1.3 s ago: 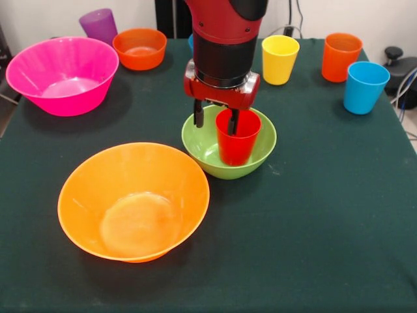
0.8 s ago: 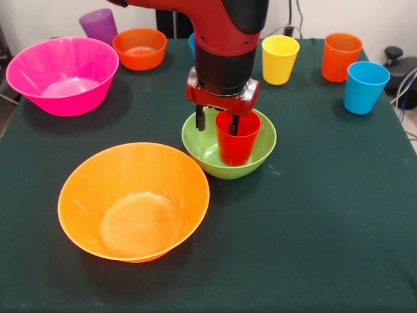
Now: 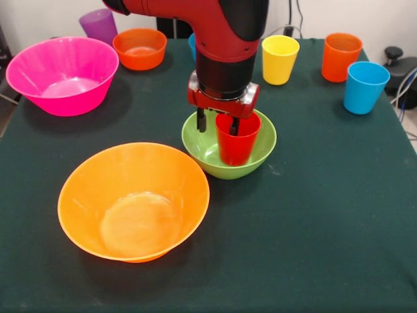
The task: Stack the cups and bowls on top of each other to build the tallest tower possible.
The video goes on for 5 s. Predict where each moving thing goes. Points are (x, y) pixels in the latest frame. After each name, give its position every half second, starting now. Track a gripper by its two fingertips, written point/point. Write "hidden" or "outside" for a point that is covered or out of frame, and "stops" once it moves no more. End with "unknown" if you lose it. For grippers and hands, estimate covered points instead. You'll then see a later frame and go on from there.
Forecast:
red plastic cup: (238, 137) (238, 137) (238, 137) (238, 137) (238, 137) (239, 137) (239, 139) (241, 124) (247, 87) (266, 73) (307, 69)
gripper: (231, 137)/(209, 131) (232, 137)/(209, 131) (227, 135)/(215, 132) (231, 136)/(209, 130) (231, 136)/(208, 130) (221, 133)/(221, 133) (220, 132)/(220, 132) (221, 125)/(221, 125) (227, 80)/(227, 80) (239, 63)/(239, 63) (291, 61)/(291, 61)

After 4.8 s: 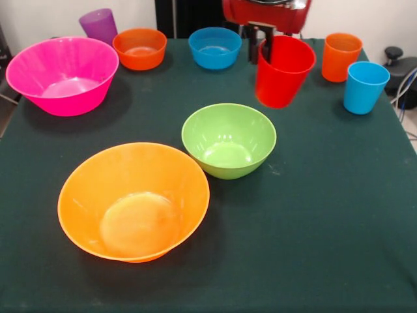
red plastic cup: (285, 71) (341, 67) (339, 93) (311, 113) (334, 121) (351, 128) (354, 130) (347, 127) (339, 123) (332, 121) (330, 121)
gripper: (258, 63)/(258, 63) (314, 59)/(314, 59) (340, 66)/(324, 64) (330, 74)/(330, 74) (330, 74)/(330, 74) (328, 74)/(328, 74) (276, 86)/(276, 86) (224, 90)/(224, 90) (190, 86)/(190, 86) (169, 85)/(169, 85) (157, 82)/(157, 82)

